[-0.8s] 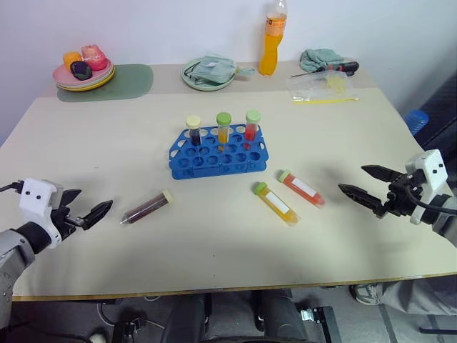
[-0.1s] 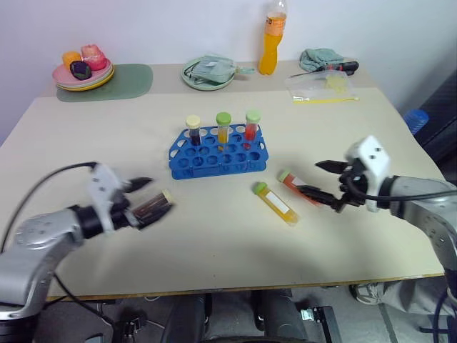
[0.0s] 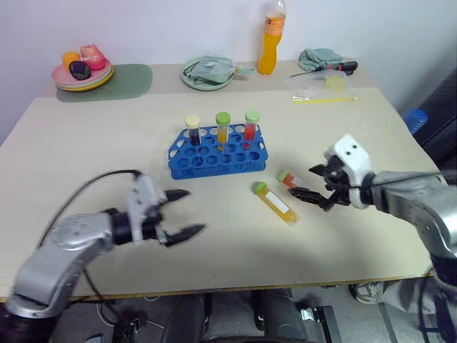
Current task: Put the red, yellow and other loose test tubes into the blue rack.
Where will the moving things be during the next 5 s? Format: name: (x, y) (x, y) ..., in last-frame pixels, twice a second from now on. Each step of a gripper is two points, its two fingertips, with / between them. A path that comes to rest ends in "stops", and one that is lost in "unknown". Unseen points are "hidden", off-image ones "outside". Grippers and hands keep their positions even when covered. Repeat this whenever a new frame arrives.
red test tube with light green cap: (301, 189) (301, 189) (288, 170) (262, 138) (254, 134) (254, 135) (255, 140) (256, 145) (256, 150) hidden hidden
yellow test tube with green cap: (276, 204) (276, 204) (276, 204) (276, 204) (276, 204) (276, 204) (276, 204) (276, 204) (276, 204) (263, 189) (241, 166)
left gripper: (191, 193)/(206, 226) (212, 206)/(226, 242) (220, 212)/(234, 248) (212, 205)/(228, 238) (208, 200)/(226, 230) (208, 199)/(226, 229) (205, 198)/(223, 228) (205, 193)/(222, 223) (205, 188)/(222, 218) (200, 188)/(218, 216) (190, 188)/(209, 215)
right gripper: (288, 190)/(308, 169) (287, 191)/(305, 172) (276, 172)/(290, 158) (253, 137)/(267, 130) (246, 128)/(261, 125) (247, 129)/(261, 127) (249, 134)/(263, 132) (253, 162)/(270, 154) (259, 196)/(276, 179) (250, 185)/(268, 172) (230, 159)/(246, 150)

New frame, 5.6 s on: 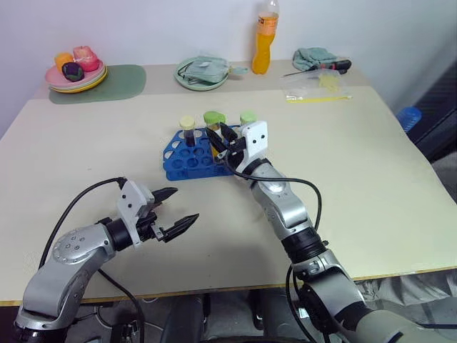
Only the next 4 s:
yellow test tube with green cap: (215, 137) (217, 141) (220, 146) (223, 152) (222, 152) (223, 151) (231, 151) stops
dark brown test tube with cream cap: (141, 209) hidden hidden (142, 207) (139, 204) (146, 191) (193, 141) (200, 136) (200, 141)
left gripper: (179, 189)/(199, 214) (164, 186)/(185, 211) (147, 180)/(168, 206) (130, 174)/(151, 202) (132, 185)/(145, 205) (144, 182)/(155, 195) (189, 134)/(203, 143) (194, 130)/(209, 136) (193, 135)/(209, 140)
right gripper: (206, 128)/(221, 123) (205, 146)/(219, 133) (204, 169)/(218, 146) (204, 192)/(216, 159) (206, 208)/(216, 171) (207, 207)/(219, 171) (216, 189)/(235, 163) (220, 182)/(241, 158) (222, 180)/(243, 157)

